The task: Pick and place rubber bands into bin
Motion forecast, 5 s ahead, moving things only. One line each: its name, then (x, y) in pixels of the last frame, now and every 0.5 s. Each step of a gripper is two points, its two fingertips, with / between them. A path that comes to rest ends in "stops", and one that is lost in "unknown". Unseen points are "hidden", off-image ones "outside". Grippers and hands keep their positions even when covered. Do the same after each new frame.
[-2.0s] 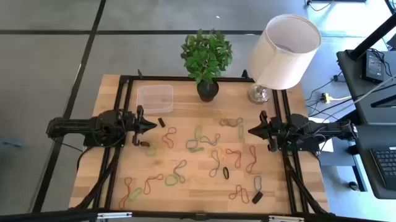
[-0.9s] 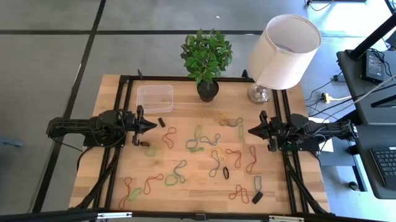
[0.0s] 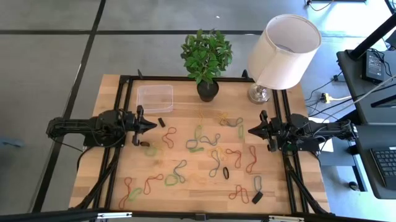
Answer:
robot's left gripper: (157, 126)/(157, 126) (157, 126)/(157, 126) (157, 126)/(157, 126) (157, 126)/(157, 126) (157, 126)/(157, 126) (157, 126)/(157, 126) (157, 125)/(157, 126) (155, 130)/(155, 130) (155, 135)/(155, 136) (148, 139)/(148, 139) (143, 139)/(147, 141)
robot's right gripper: (249, 132)/(249, 131) (249, 132)/(249, 131) (251, 127)/(251, 126) (251, 121)/(251, 121) (245, 124)/(245, 123) (245, 124)/(245, 124) (238, 123)/(238, 123) (238, 132)/(238, 132) (244, 144)/(244, 144) stops

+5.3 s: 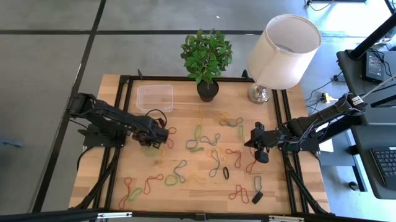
robot's left gripper: (140, 139)/(145, 141) (140, 140)/(144, 142) (143, 146)/(146, 147) (146, 147)/(146, 147) (149, 143)/(149, 143) (146, 142)/(147, 143) (144, 141)/(147, 144) (146, 142)/(147, 142) (151, 140)/(151, 140) (158, 116)/(158, 116) (154, 96)/(154, 96)

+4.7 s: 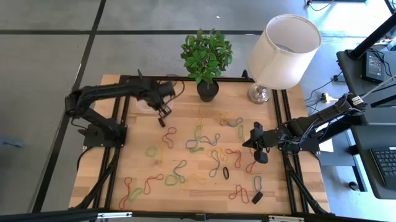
robot's left gripper: (158, 104)/(158, 104) (153, 95)/(153, 95) (152, 94)/(153, 94) (155, 97)/(155, 97) (155, 100)/(155, 100) (152, 99)/(155, 102) (158, 98)/(159, 99) (168, 131)/(168, 131) (165, 144)/(165, 144) (162, 143)/(162, 143) (158, 141)/(158, 141)
robot's right gripper: (243, 147)/(243, 146) (243, 147)/(243, 146) (243, 147)/(243, 146) (243, 147)/(243, 146) (243, 147)/(243, 146) (243, 147)/(243, 146) (243, 147)/(243, 146) (242, 147)/(242, 146) (235, 143)/(235, 143) (225, 142)/(225, 142) (226, 154)/(229, 151)

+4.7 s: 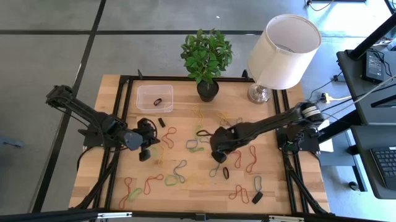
yellow rubber band: (217, 154) hidden hidden hidden hidden (205, 120) (204, 120) (204, 121) (204, 121) hidden hidden
robot's left gripper: (160, 141)/(160, 141) (157, 141)/(157, 141) (157, 141)/(157, 141) (158, 140)/(158, 140) (165, 130)/(165, 132) (188, 111)/(191, 122) (208, 114)/(211, 124) (210, 120)/(211, 123) (210, 122)/(210, 122) (189, 112)/(189, 112) (162, 90)/(162, 90)
robot's right gripper: (224, 150)/(226, 148) (227, 156)/(231, 154) (228, 159)/(232, 157) (229, 161)/(229, 160) (227, 139)/(227, 139) (210, 119)/(210, 119) (206, 117)/(206, 117) (205, 117)/(205, 117) (206, 120)/(207, 118) (209, 123)/(211, 118) (210, 119)/(213, 114)

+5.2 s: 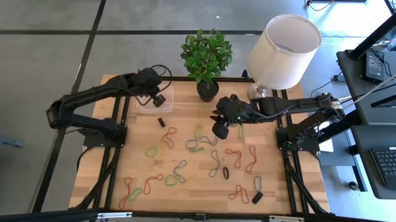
robot's left gripper: (159, 89)/(159, 89) (159, 97)/(159, 97) (157, 98)/(161, 101) (157, 92)/(162, 96) (166, 121)/(170, 126) (157, 143)/(162, 148) (150, 150)/(153, 153) (148, 147)/(151, 149) (152, 148)/(152, 148) (158, 124)/(158, 124) (159, 99)/(159, 99)
robot's right gripper: (210, 117)/(213, 113) (210, 117)/(213, 113) (214, 118)/(217, 114) (227, 132)/(229, 129) (247, 136)/(247, 136) (246, 134)/(246, 134) (245, 136)/(245, 135) (243, 137)/(243, 136) (243, 137)/(243, 136) (243, 135)/(243, 135) (241, 128)/(241, 127)

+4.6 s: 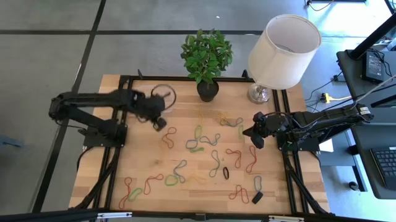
robot's left gripper: (159, 115)/(159, 115) (161, 97)/(161, 98) (164, 100)/(164, 100) (165, 98)/(165, 102) (158, 90)/(160, 95) (160, 101)/(160, 102) (170, 124)/(170, 124) (171, 138)/(171, 138) (170, 140)/(170, 140) (168, 137)/(168, 137) (171, 133)/(171, 133)
robot's right gripper: (243, 134)/(243, 133) (240, 127)/(241, 127) (241, 124)/(241, 124) (241, 124)/(241, 124) (241, 124)/(241, 124) (240, 128)/(241, 127) (243, 136)/(243, 135) (248, 148)/(248, 148) (260, 170)/(261, 169) (260, 180)/(264, 179) (255, 177)/(255, 177)

